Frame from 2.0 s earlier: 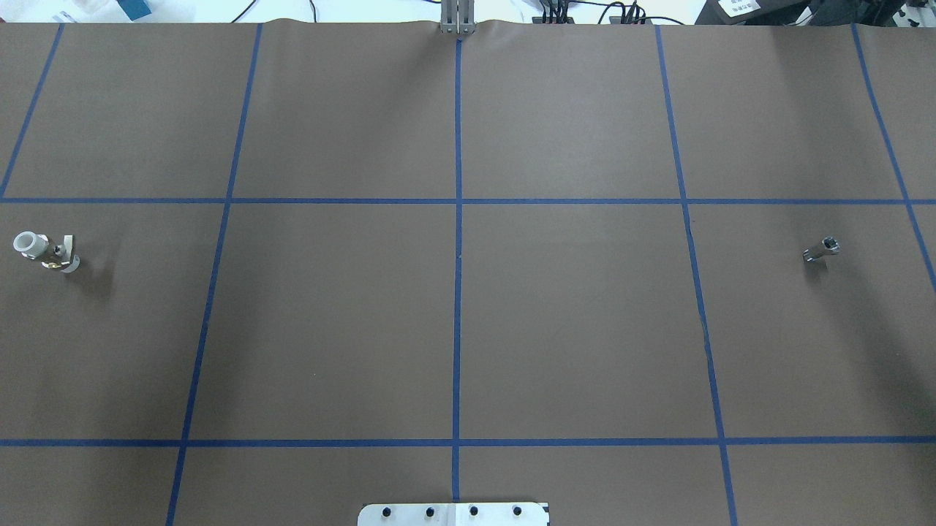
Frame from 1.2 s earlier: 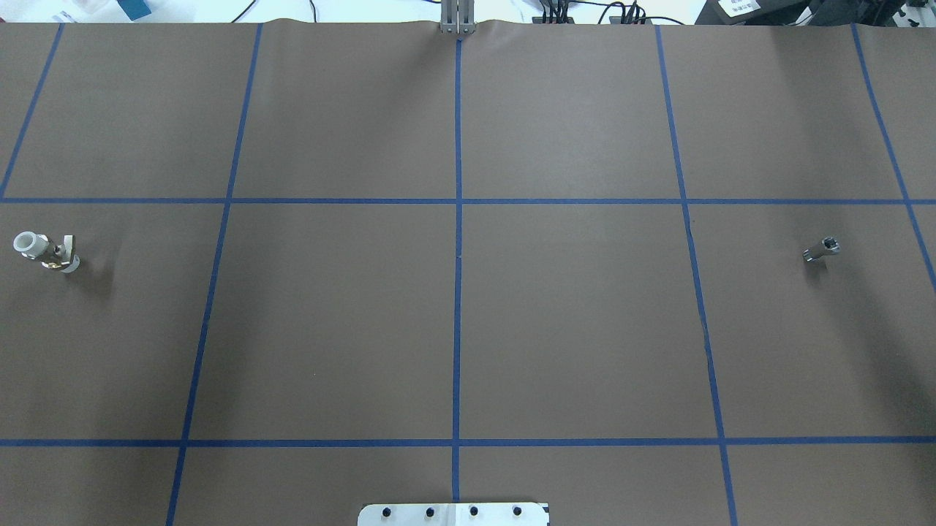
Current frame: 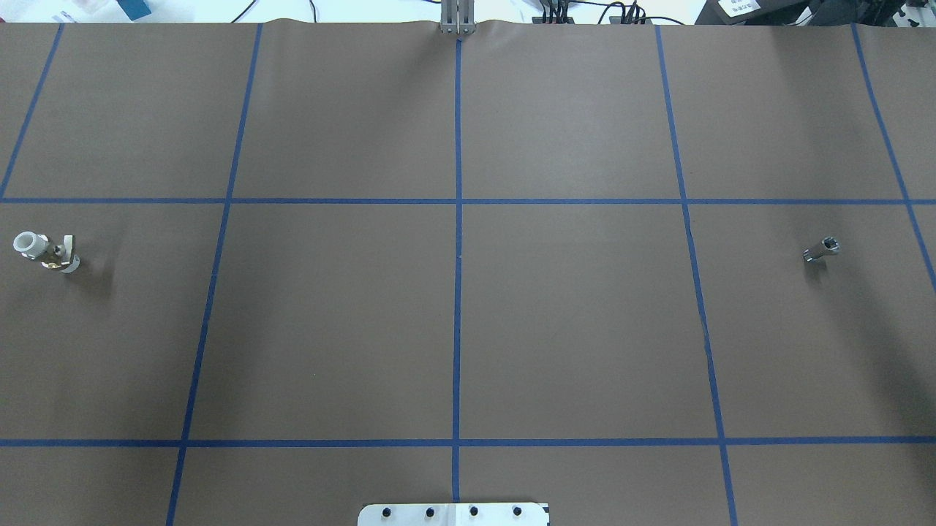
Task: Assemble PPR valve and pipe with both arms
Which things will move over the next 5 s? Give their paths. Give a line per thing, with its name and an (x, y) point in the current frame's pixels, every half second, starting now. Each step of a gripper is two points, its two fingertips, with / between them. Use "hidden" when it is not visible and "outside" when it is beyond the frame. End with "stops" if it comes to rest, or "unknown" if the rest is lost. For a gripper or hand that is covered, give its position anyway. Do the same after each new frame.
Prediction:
white and metal PPR valve: (48, 253) (48, 253) (48, 253) (48, 253) (48, 253) (48, 253) (50, 249) (79, 235) (171, 200) (306, 217) (416, 197)
robot's left gripper: outside outside outside/(23, 246) (3, 247)/(51, 249) (9, 247)/(53, 249) (12, 246)/(54, 248) (24, 249)/(46, 250) (44, 210)/(67, 211) (169, 182)/(193, 182) (316, 213)/(340, 213) (403, 188)/(426, 187)

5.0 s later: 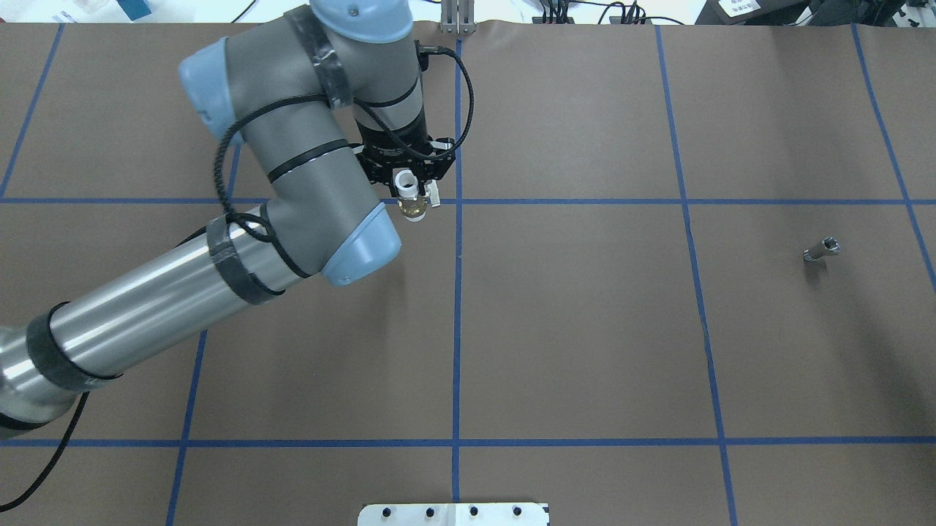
white and metal PPR valve: (412, 197) (455, 197) (459, 203) (460, 209) (460, 214) (459, 218) stops
robot's left gripper: (397, 190)/(421, 189) (442, 192)/(463, 190) (448, 203)/(469, 201) (447, 207)/(468, 206) (446, 212)/(468, 211) (446, 214)/(467, 213) (440, 214)/(470, 213) (434, 205)/(477, 203) (384, 186)/(431, 184) (306, 189)/(354, 190) (268, 183)/(317, 186)
robot's right gripper: outside outside outside outside outside outside outside outside (893, 231)/outside (855, 241)/(908, 239) (817, 244)/(866, 243)

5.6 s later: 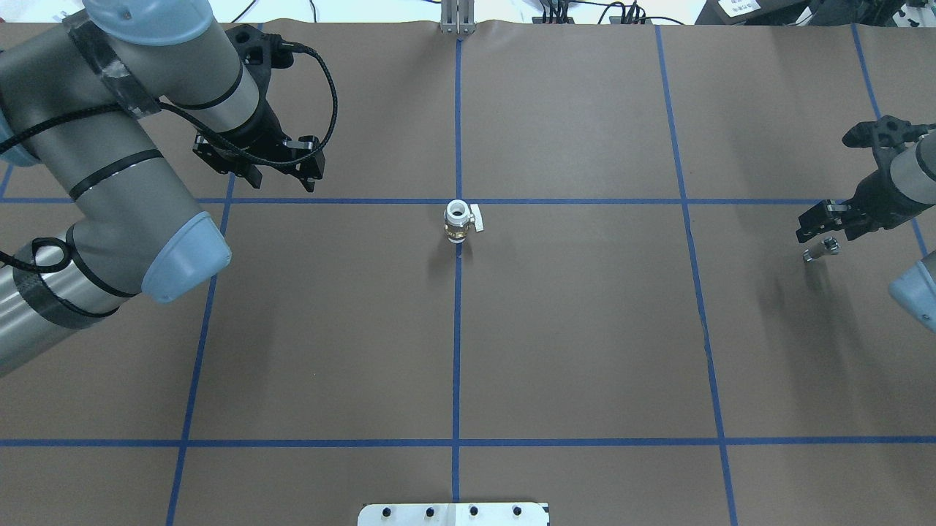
short metal pipe fitting: (820, 250) (820, 250) (820, 250) (820, 250) (820, 249) (818, 249) (791, 233) (719, 191) (642, 172) (560, 176) (478, 180)
robot's left gripper: (262, 181)/(311, 185) (262, 182)/(311, 185) (262, 182)/(311, 185) (262, 181)/(311, 185) (263, 182)/(311, 185) (262, 182)/(311, 185) (261, 181)/(310, 185) (242, 183)/(291, 187) (197, 193)/(245, 202) (139, 189)/(188, 203) (116, 185)/(175, 202)
robot's right gripper: (801, 240)/(847, 238) (800, 240)/(841, 238) (803, 243)/(843, 241) (803, 244)/(842, 242) (806, 246)/(838, 244) (808, 247)/(836, 246) (808, 243)/(822, 242) (748, 193)/(764, 194) (606, 157)/(622, 163) (505, 165)/(522, 170) (455, 175)/(472, 181)

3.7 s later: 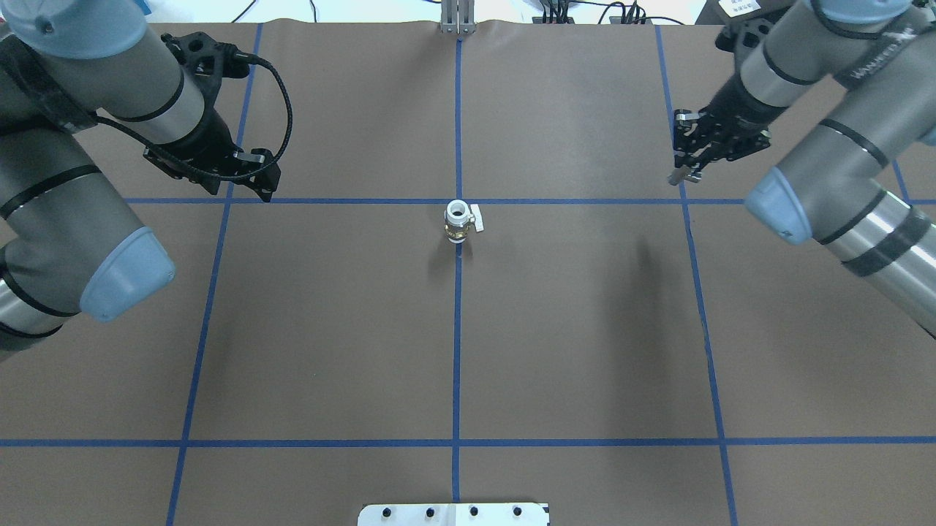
short metal pipe fitting: (683, 169) (601, 174) (519, 178) (463, 183) (461, 187) (459, 191) (459, 192) (459, 194) stops
robot's left gripper: (220, 188)/(269, 195) (170, 193)/(217, 204) (119, 184)/(178, 202) stops
robot's right gripper: (677, 166)/(693, 169) (547, 156)/(564, 162) (476, 173)/(493, 179) (450, 179)/(467, 184) (452, 186)/(468, 191) (452, 187)/(469, 192) (453, 189)/(470, 194) (452, 192)/(469, 197) stops

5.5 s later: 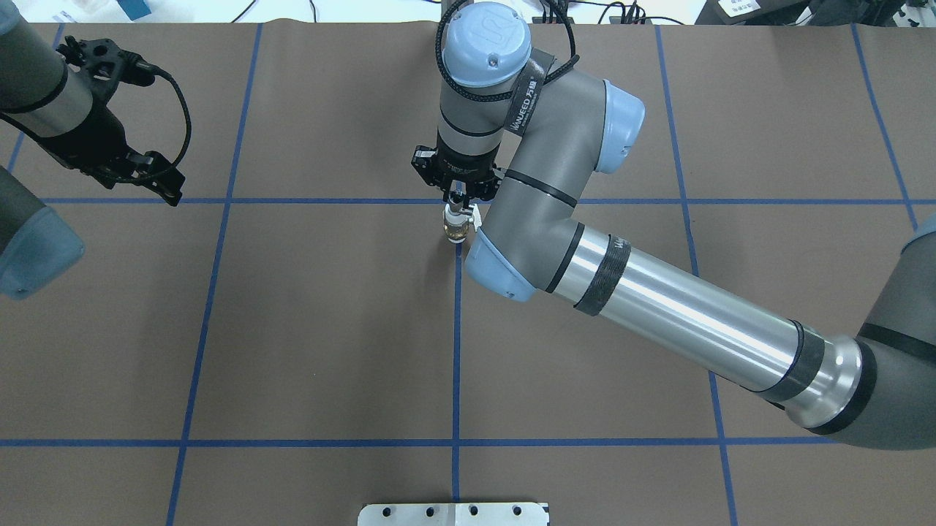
robot's left gripper: (117, 183)/(176, 200) (117, 184)/(176, 200) (116, 184)/(175, 200) (117, 183)/(176, 199) (107, 182)/(166, 199) (37, 177)/(94, 194) outside outside outside outside outside
robot's right gripper: (449, 198)/(466, 202) (448, 198)/(467, 203) (440, 194)/(475, 204) (428, 186)/(485, 202) (525, 200)/(583, 214) (704, 194)/(763, 194) (888, 198)/outside outside outside outside outside

